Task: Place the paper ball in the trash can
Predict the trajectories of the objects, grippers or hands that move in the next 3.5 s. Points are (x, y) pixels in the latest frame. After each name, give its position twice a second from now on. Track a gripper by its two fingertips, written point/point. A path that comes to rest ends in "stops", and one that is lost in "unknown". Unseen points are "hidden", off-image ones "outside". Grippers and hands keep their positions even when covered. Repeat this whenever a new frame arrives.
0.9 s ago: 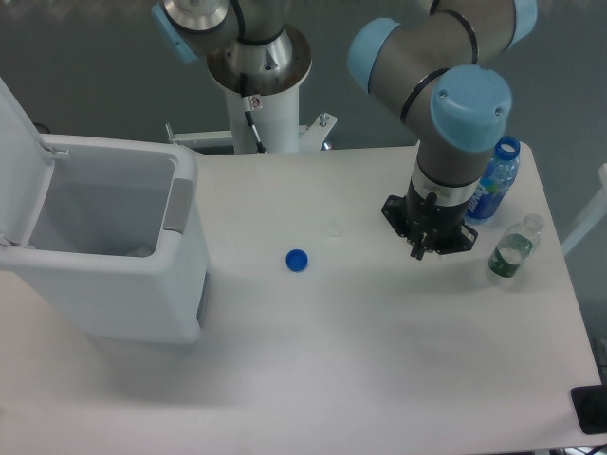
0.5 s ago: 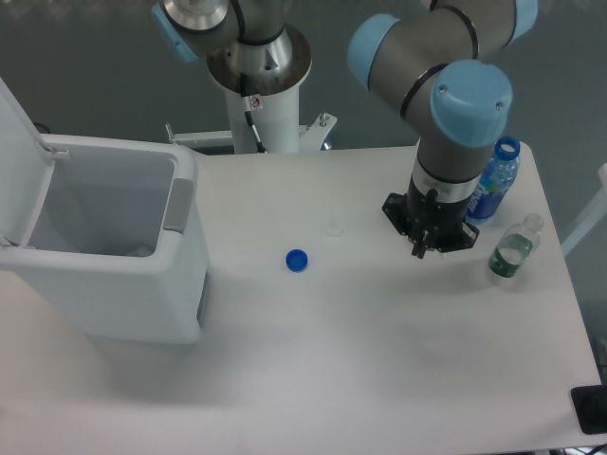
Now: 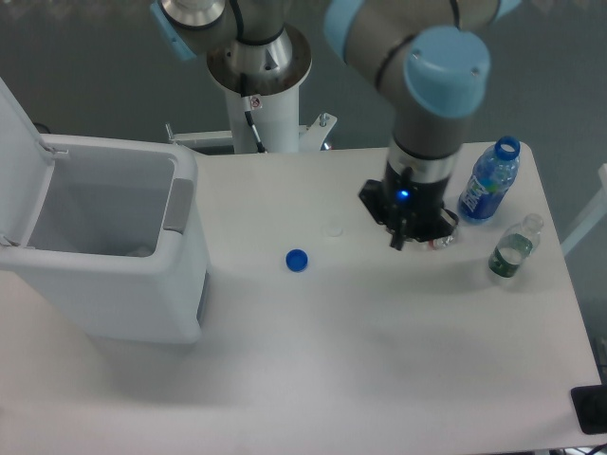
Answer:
gripper: (401, 244)/(401, 244) (331, 233)/(331, 233) (231, 223)/(231, 223) (140, 194)/(140, 194) (117, 200)/(81, 173) (136, 198)/(81, 159) (265, 188)/(199, 162) (381, 205)/(320, 185)

